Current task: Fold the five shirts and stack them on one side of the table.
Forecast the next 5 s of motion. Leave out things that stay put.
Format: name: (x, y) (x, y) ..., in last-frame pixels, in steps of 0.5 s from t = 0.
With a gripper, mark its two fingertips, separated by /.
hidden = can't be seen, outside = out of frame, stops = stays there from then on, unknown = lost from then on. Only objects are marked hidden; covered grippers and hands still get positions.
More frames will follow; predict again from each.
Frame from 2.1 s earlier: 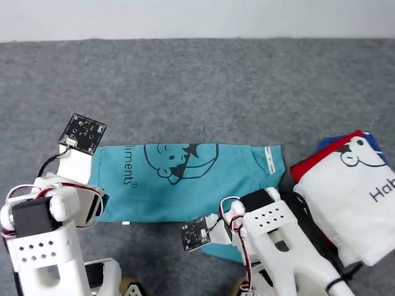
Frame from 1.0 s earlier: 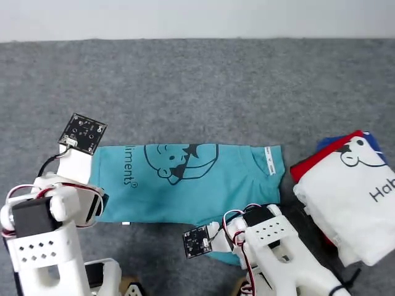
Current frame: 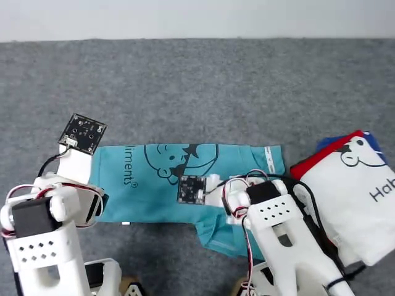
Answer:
right gripper: (236, 213)/(239, 209) (234, 203)/(237, 199) (232, 193)/(235, 189) (228, 181)/(232, 178) (226, 182)/(232, 176) (224, 187)/(233, 176) (232, 183)/(241, 173) (242, 177)/(251, 168) (248, 174)/(258, 166) (233, 177)/(241, 169) (214, 179)/(222, 170)

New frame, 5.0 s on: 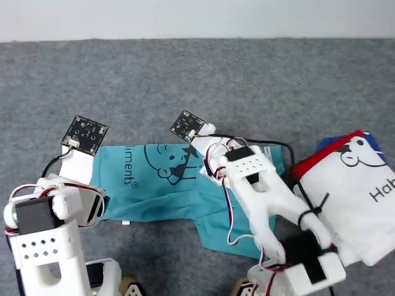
teal printed shirt: (195, 191) (195, 191) (195, 191) (195, 192) (195, 192) (195, 192) (195, 192) (195, 192) (194, 190) (189, 186) (185, 183)
right gripper: (214, 179)/(222, 170) (207, 186)/(216, 176) (192, 197)/(199, 187) (189, 215)/(196, 204) (214, 226)/(219, 211) (238, 237)/(243, 218) (246, 255)/(250, 236) (245, 250)/(248, 240) (242, 236)/(244, 231) (237, 208)/(239, 203) (235, 190)/(237, 186)

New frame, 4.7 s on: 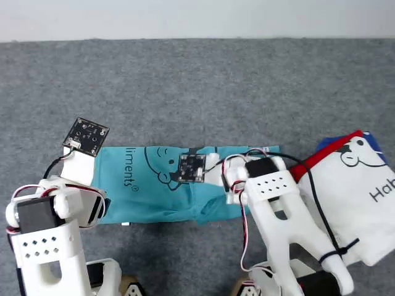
teal printed shirt: (186, 184) (184, 182) (184, 182) (184, 182) (184, 182) (184, 182) (184, 182) (176, 181) (168, 181) (166, 180) (189, 179)
left gripper: (94, 202)/(104, 205) (94, 202)/(104, 205) (94, 202)/(104, 205) (83, 193)/(98, 196) (72, 185)/(93, 187) (85, 181)/(106, 183) (91, 188)/(112, 190) (85, 184)/(99, 186) (78, 180)/(87, 181) (87, 174)/(91, 175) (161, 163)/(165, 165)
right gripper: (238, 197)/(240, 192) (233, 186)/(236, 182) (230, 178)/(236, 170) (236, 176)/(243, 170) (242, 175)/(249, 169) (242, 178)/(249, 172) (242, 178)/(249, 172) (250, 176)/(257, 171) (258, 175)/(265, 169) (266, 173)/(273, 168) (272, 173)/(279, 168)

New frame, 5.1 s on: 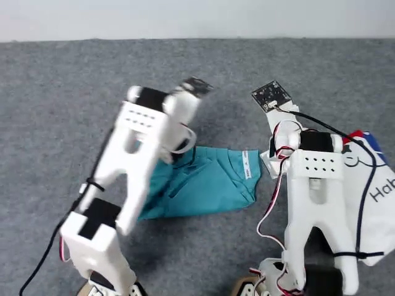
teal printed shirt: (192, 179) (208, 179) (204, 178) (190, 176) (168, 174) (160, 175) (160, 175) (167, 175) (180, 177) (196, 178) (207, 179)
left gripper: (171, 162)/(175, 163) (213, 166)/(218, 169) (208, 158)/(212, 161) (155, 153)/(160, 155) (106, 152)/(110, 154) (91, 153)/(96, 155) (91, 154)/(96, 155) (106, 154)/(111, 155) (133, 154)/(138, 155) (169, 151)/(174, 154) (209, 165)/(214, 168)
right gripper: (273, 173)/(280, 168) (294, 173)/(301, 170) (281, 179)/(288, 175) (235, 194)/(242, 189) (202, 208)/(207, 201) (185, 212)/(190, 206) (178, 211)/(184, 205) (192, 202)/(198, 196) (223, 187)/(230, 181) (269, 182)/(277, 178) (295, 183)/(302, 180)

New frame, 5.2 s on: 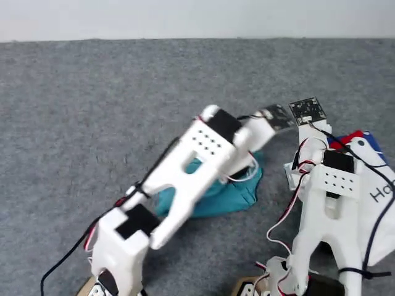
white printed shirt: (352, 201) (360, 205) (364, 208) (364, 208) (362, 206) stops
left gripper: (226, 176)/(231, 179) (237, 180)/(243, 186) (228, 164)/(236, 171) (196, 146)/(204, 150) (183, 161)/(188, 163) (159, 146)/(165, 149) (162, 146)/(167, 148) (171, 151)/(176, 153) (166, 146)/(171, 148) (164, 124)/(170, 125) (130, 118)/(136, 119)
right gripper: (295, 183)/(302, 180) (312, 191)/(319, 190) (322, 197)/(330, 196) (320, 194)/(328, 193) (310, 184)/(318, 182) (294, 178)/(301, 175) (290, 176)/(297, 173) (290, 176)/(297, 173) (289, 176)/(297, 173) (269, 174)/(277, 169) (207, 161)/(215, 155)

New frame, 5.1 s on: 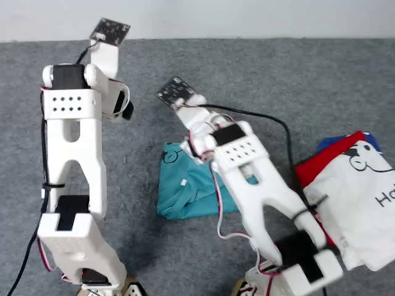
left gripper: (122, 118)/(128, 120) (121, 120)/(127, 122) (121, 121)/(127, 123) (121, 121)/(127, 123) (121, 121)/(127, 123) (121, 122)/(127, 124) (122, 126)/(128, 128) (122, 129)/(128, 131) stops
right gripper: (194, 158)/(202, 152) (183, 165)/(193, 157) (185, 168)/(193, 161) (203, 180)/(208, 175) (224, 199)/(229, 194) (235, 209)/(241, 202) (210, 189)/(218, 182) (189, 175)/(198, 167) (195, 175)/(200, 171) (216, 181)/(220, 177) (233, 199)/(237, 196)

